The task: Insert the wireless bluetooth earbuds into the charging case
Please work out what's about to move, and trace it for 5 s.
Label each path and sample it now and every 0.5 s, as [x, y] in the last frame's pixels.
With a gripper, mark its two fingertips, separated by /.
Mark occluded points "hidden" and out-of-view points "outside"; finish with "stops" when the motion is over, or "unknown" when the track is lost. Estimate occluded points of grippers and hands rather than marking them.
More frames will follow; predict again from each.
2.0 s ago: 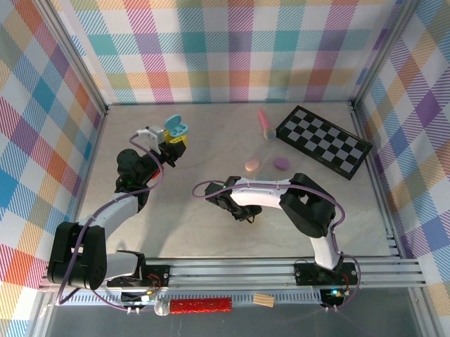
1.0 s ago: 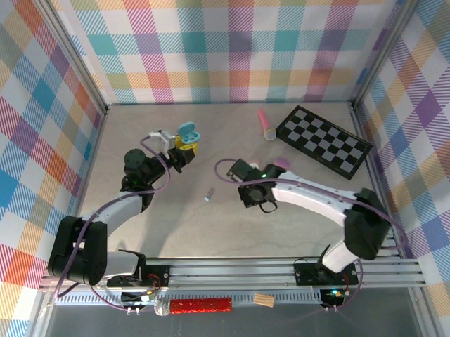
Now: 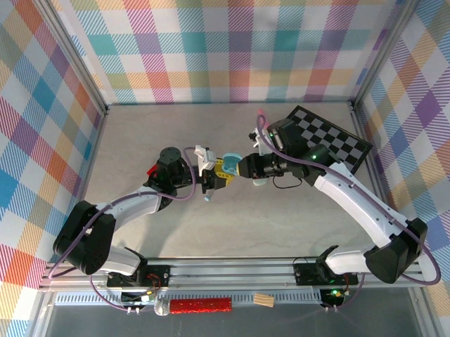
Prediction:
blue charging case: [231, 164] [232, 165] [233, 166] [234, 163] [216, 143] [195, 129] [180, 123] [171, 120] stops
blue earbud: hidden hidden hidden [234, 167] [219, 149] [200, 133] [186, 128] [178, 125] stops
robot's left gripper: [232, 168]/[234, 176] [235, 172]/[235, 180] [235, 173]/[236, 181] [235, 169]/[236, 177] [220, 149]/[222, 156] [190, 126]/[194, 131] [176, 125]/[181, 129] stops
robot's right gripper: [238, 170]/[242, 170] [236, 170]/[240, 170] [237, 169]/[241, 169] [235, 167]/[243, 166] [243, 172]/[254, 170] [215, 197]/[227, 195] [196, 191]/[207, 189] [195, 193]/[204, 191] [203, 204]/[211, 202] [204, 201]/[213, 199] [200, 199]/[207, 197]

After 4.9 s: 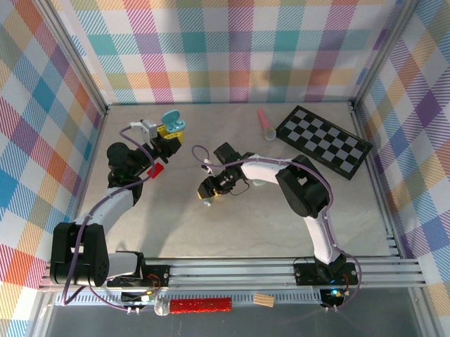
blue charging case: [173, 121] [174, 121] [174, 121] [174, 121] [195, 133] [223, 146] [236, 150] [238, 147] [239, 145] stops
blue earbud: [180, 126] [181, 126] [181, 126] [181, 126] [200, 137] hidden hidden hidden hidden hidden hidden
robot's left gripper: [177, 127]/[182, 132] [177, 127]/[183, 132] [177, 127]/[183, 132] [178, 127]/[183, 132] [196, 138]/[202, 144] [224, 151]/[229, 158] [239, 152]/[244, 159] [239, 151]/[244, 157] stops
robot's right gripper: [200, 198]/[208, 196] [200, 203]/[206, 201] [202, 205]/[206, 204] [204, 204]/[207, 203] [225, 176]/[228, 176] [230, 152]/[233, 151] [233, 149]/[236, 147] [233, 150]/[237, 149] [233, 148]/[236, 147] [233, 146]/[242, 144] [236, 147]/[243, 145]

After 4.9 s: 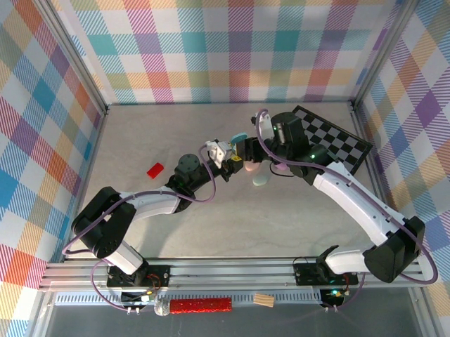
blue charging case: [240, 143] [241, 145] [241, 145] [242, 150] [242, 154] [241, 154] [241, 152] [241, 153] [255, 171] [261, 188] [266, 198]
robot's left gripper: [241, 148]/[246, 154] [241, 150]/[247, 156] [242, 149]/[247, 156] [242, 151]/[247, 158] [242, 156]/[247, 164] [242, 154]/[247, 161] [243, 153]/[247, 160] [242, 151]/[248, 163] [235, 167]/[244, 194] [230, 181]/[237, 206] [201, 167]/[218, 185]
robot's right gripper: [236, 147]/[244, 144] [236, 148]/[242, 146] [238, 146]/[244, 145] [238, 144]/[244, 142] [237, 141]/[242, 140] [249, 149]/[263, 148] [246, 153]/[252, 160] [245, 153]/[246, 156] [259, 171]/[261, 173] [263, 193]/[267, 196] [272, 178]/[286, 186]

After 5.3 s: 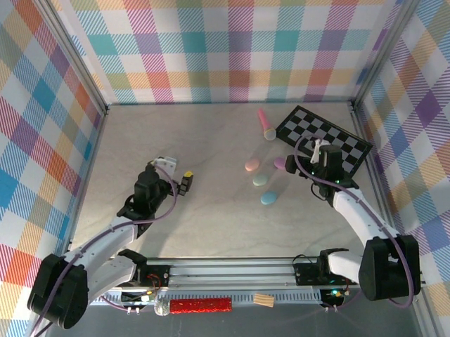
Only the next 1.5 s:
robot's left gripper: [163, 163]/[187, 172] [145, 171]/[168, 172] [146, 166]/[170, 165] [146, 166]/[169, 165]

